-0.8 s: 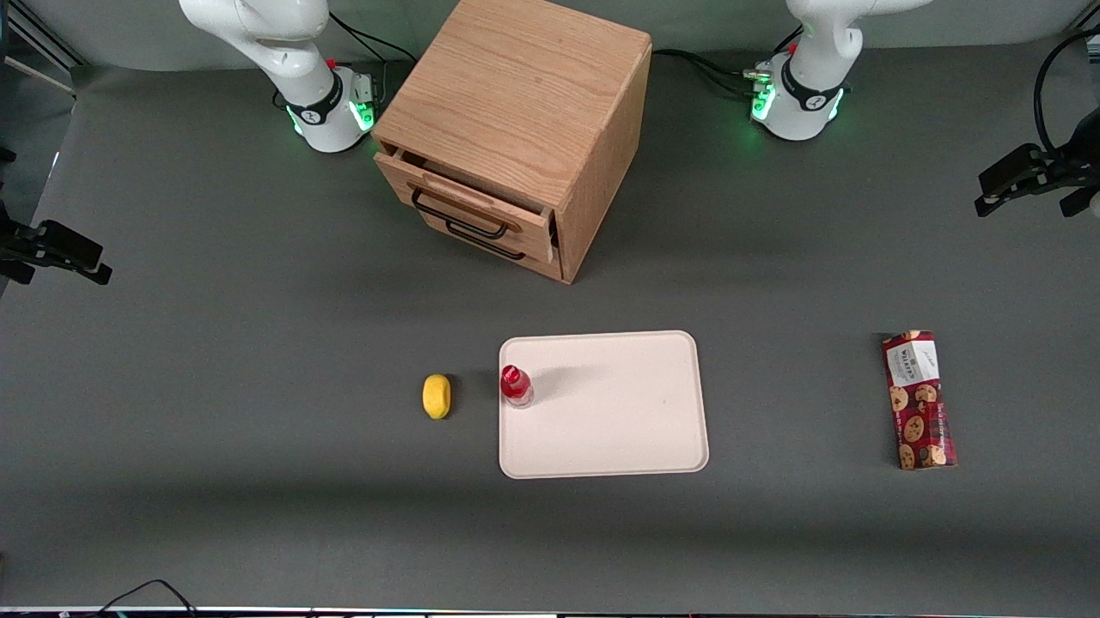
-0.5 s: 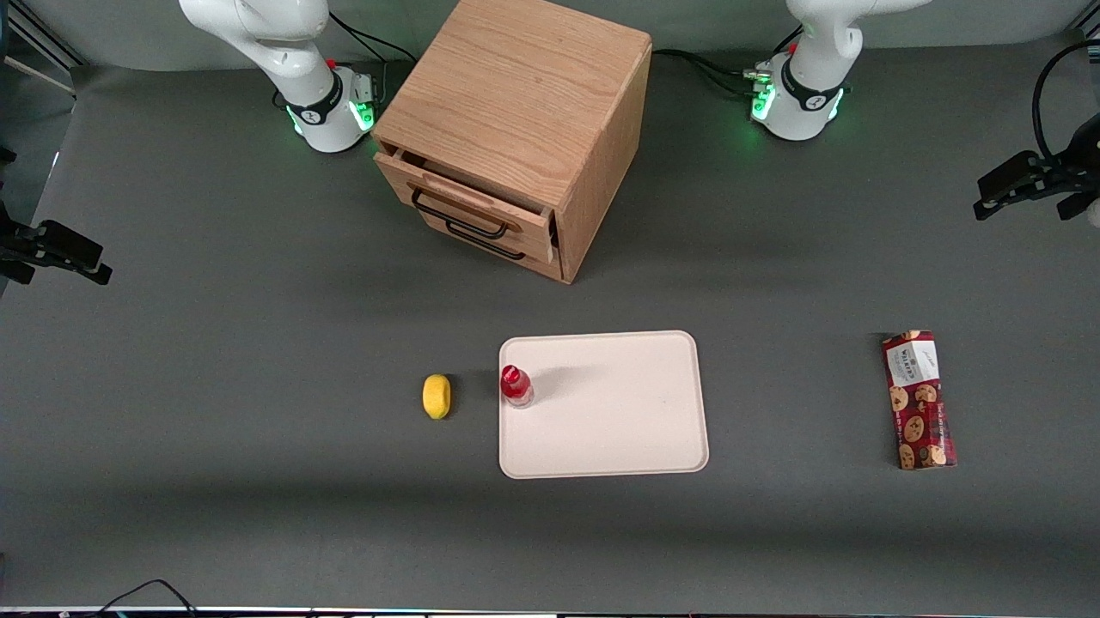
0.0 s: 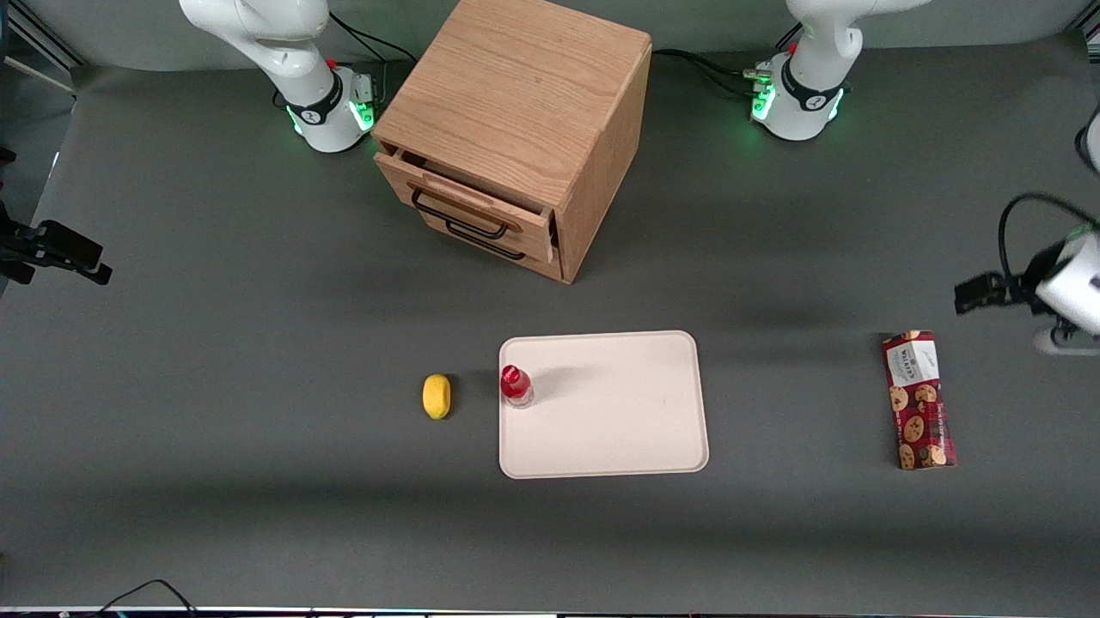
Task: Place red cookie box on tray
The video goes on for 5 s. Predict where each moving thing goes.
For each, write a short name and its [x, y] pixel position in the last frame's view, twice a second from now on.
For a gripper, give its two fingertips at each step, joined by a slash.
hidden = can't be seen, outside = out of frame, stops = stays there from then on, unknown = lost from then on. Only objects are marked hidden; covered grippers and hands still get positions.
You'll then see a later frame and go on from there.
red cookie box: [919, 400] [919, 400] [919, 400] [919, 400] [929, 397] [901, 378] [824, 370] [731, 387] [678, 397] stops
gripper: [960, 304]/[1031, 304] [927, 384]/[986, 387] [893, 409]/[946, 414] [895, 412]/[940, 417] [913, 415]/[920, 416] [934, 390]/[941, 391] [780, 379]/[787, 379] [680, 412]/[686, 412] [674, 410]/[680, 410] [673, 420]/[713, 417] [798, 375]/[858, 370]

